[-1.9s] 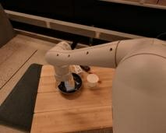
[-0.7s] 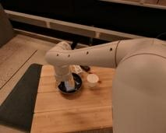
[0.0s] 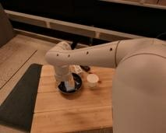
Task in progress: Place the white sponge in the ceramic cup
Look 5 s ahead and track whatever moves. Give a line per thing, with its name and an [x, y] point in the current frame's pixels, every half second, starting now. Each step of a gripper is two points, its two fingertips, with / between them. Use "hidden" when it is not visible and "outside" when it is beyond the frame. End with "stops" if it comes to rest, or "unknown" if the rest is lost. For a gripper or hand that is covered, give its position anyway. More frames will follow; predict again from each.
pale blue-gray sponge: [69, 85] [69, 85] [69, 85] [69, 85] [69, 85] [69, 85] [69, 85] [69, 85] [68, 83] [66, 79] [65, 76]
robot's right gripper: [58, 88]/[74, 86] [57, 87]/[73, 84] [53, 73]/[68, 68] [55, 73]/[69, 68] [61, 82]/[75, 77] [62, 82]/[74, 77] [61, 85]/[73, 80] [61, 87]/[73, 83] [64, 86]/[71, 84] [67, 84]/[68, 84] [63, 73]/[64, 73]

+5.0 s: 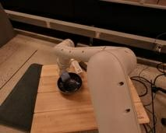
pale blue-gray sponge: [65, 76] [75, 74] [84, 73] [91, 72] [98, 71] [97, 71] [95, 71] [92, 71] [91, 71] [91, 71] [92, 73]
robot's right gripper: [63, 73]/[64, 73] [67, 68]/[68, 67] [84, 69]/[85, 69] [85, 70]/[86, 69] [97, 68]/[98, 68] [97, 69]/[98, 69] [95, 68]/[96, 68] [90, 67]/[91, 66] [89, 66]/[90, 66] [89, 66]/[90, 66] [92, 68]/[93, 68]

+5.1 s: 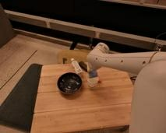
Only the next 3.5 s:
pale blue-gray sponge: [93, 73] [93, 77] [92, 77] [90, 78] stops
robot's right gripper: [92, 69]/[93, 69] [93, 72]/[94, 72] [92, 72]/[93, 72] [88, 75]/[94, 73] [85, 76]/[93, 73] stops

